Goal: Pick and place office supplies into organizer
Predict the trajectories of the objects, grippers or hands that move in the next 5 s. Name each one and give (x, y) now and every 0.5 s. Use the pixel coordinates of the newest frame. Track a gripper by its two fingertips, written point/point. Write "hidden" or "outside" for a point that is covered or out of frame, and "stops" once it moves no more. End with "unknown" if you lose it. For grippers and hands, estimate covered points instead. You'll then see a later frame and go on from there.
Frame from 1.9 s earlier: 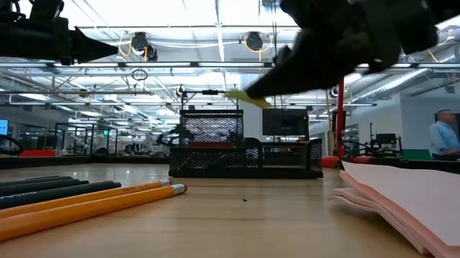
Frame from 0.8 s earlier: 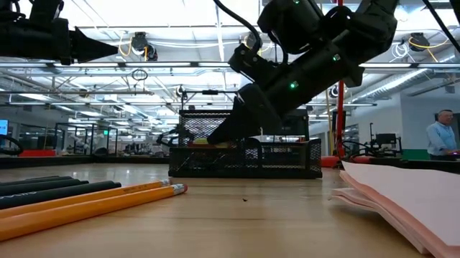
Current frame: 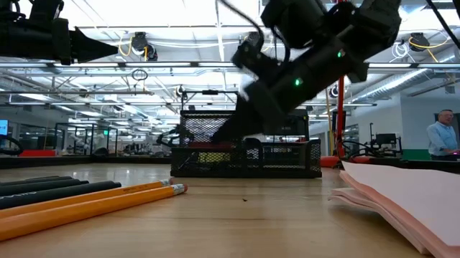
robot's left gripper: (119, 50)/(119, 50) (119, 50)/(119, 50) (119, 50)/(119, 50) (119, 50)/(119, 50) (119, 50)/(119, 50) (118, 46)/(118, 46) (119, 56)/(120, 55) (114, 59)/(113, 58) (82, 99)/(82, 99) (8, 106)/(6, 106) (1, 111)/outside
robot's right gripper: (213, 135)/(217, 133) (213, 87)/(215, 88) (215, 85)/(215, 85) (215, 85)/(215, 85) (220, 79)/(220, 79) (273, 44)/(273, 45) (292, 49)/(292, 49) (291, 51)/(291, 52) (287, 58)/(287, 58) stops

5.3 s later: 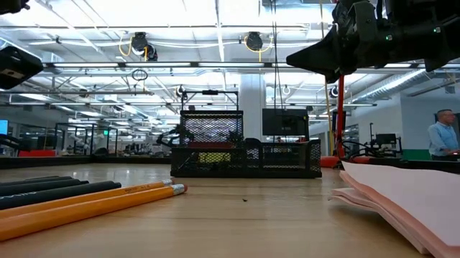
red-handled scissors: hidden hidden hidden hidden hidden (13, 161) (76, 115) (194, 58) (226, 52) (231, 74) (239, 106)
robot's left gripper: outside outside outside outside outside (35, 166)/(34, 166) (146, 92)/(146, 92) (218, 30)/(219, 31) (233, 29)/(234, 29) (245, 44)/(246, 44) (258, 80)/(258, 80)
robot's right gripper: (287, 60)/(287, 61) (287, 61)/(287, 61) (287, 61)/(287, 61) (287, 61)/(287, 61) (287, 61)/(287, 62) (287, 61)/(287, 61) (287, 61)/(287, 61) (287, 61)/(287, 62) (287, 62)/(287, 62) (288, 65)/(287, 65) (287, 73)/(287, 73)

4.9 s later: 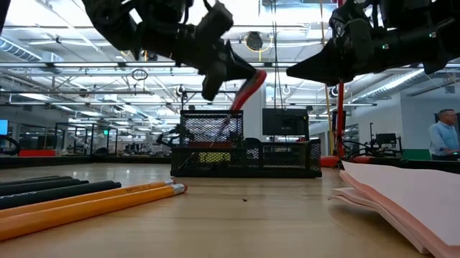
red-handled scissors: (239, 105) (239, 113) stops
robot's left gripper: (257, 73)/(257, 74) (257, 80)/(257, 83) (248, 75)/(250, 84) outside/(217, 8) (151, 25)/(139, 22) (138, 86)/(126, 91) (97, 121)/(77, 115) (98, 121)/(74, 116) (126, 77)/(109, 59) (164, 112)/(170, 106) (170, 149)/(185, 147)
robot's right gripper: (287, 73)/(287, 73) (287, 73)/(287, 73) (287, 73)/(287, 73) (287, 73)/(287, 73) (288, 76)/(288, 76) (287, 79)/(287, 79) (287, 78)/(287, 78) (287, 78)/(287, 78) (286, 71)/(286, 71) (296, 87)/(296, 87) (297, 78)/(297, 78)

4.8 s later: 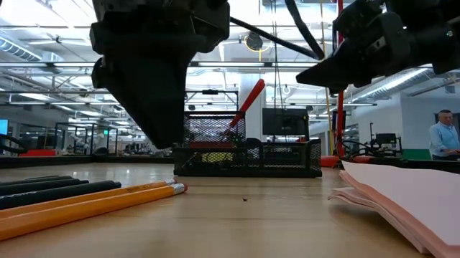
black pen: (26, 181) (26, 181) (26, 181) (26, 181) (26, 181) (26, 181) (26, 181) (26, 181) (5, 185) stops
yellow pencil: (79, 200) (79, 200) (79, 200) (79, 200) (79, 200) (79, 200) (75, 199) (60, 200) (63, 201) stops
robot's left gripper: (168, 148)/(178, 145) (161, 151)/(180, 149) (157, 190)/(178, 190) (140, 218)/(158, 224) (152, 220)/(165, 228) (148, 206)/(159, 217) (155, 189)/(165, 199) (29, 126)/(28, 123) outside outside outside

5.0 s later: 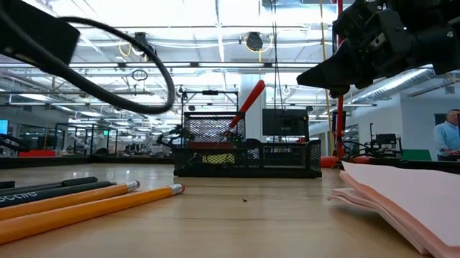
black pen: (6, 185) (94, 122) (183, 58) (232, 45) (224, 86) (220, 89) (220, 93) (224, 106) (225, 120) (215, 136) (213, 140)
robot's left gripper: outside (117, 122)/(119, 123) (219, 13)/(220, 13) (258, 33)/(258, 33) (235, 81)/(235, 81) (238, 63)/(238, 62) (231, 79)/(230, 78) (239, 93)/(239, 92) (241, 103)/(241, 102) (238, 93)/(238, 85) (130, 120)/(123, 112)
robot's right gripper: (298, 80)/(298, 80) (298, 79)/(298, 79) (298, 78)/(298, 79) (300, 85)/(300, 85) (316, 102)/(316, 102) (310, 63)/(310, 63) (312, 57)/(312, 57) (311, 60)/(311, 60) (311, 63)/(311, 63) (311, 64)/(311, 64) (311, 67)/(311, 68)

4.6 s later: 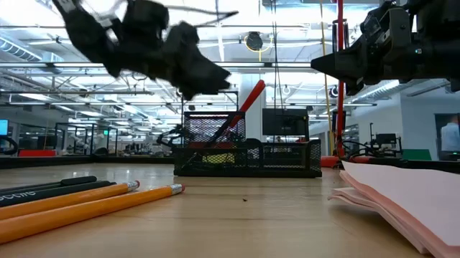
black pen: (40, 187) (40, 187) (40, 187) (38, 186) (37, 186) (34, 184) (20, 181) (14, 179) stops
robot's left gripper: (231, 84)/(230, 75) (113, 128)/(105, 119) (27, 151)/outside (5, 175)/(3, 175) (19, 190)/(17, 190) outside outside outside outside (23, 97)/(23, 97) outside

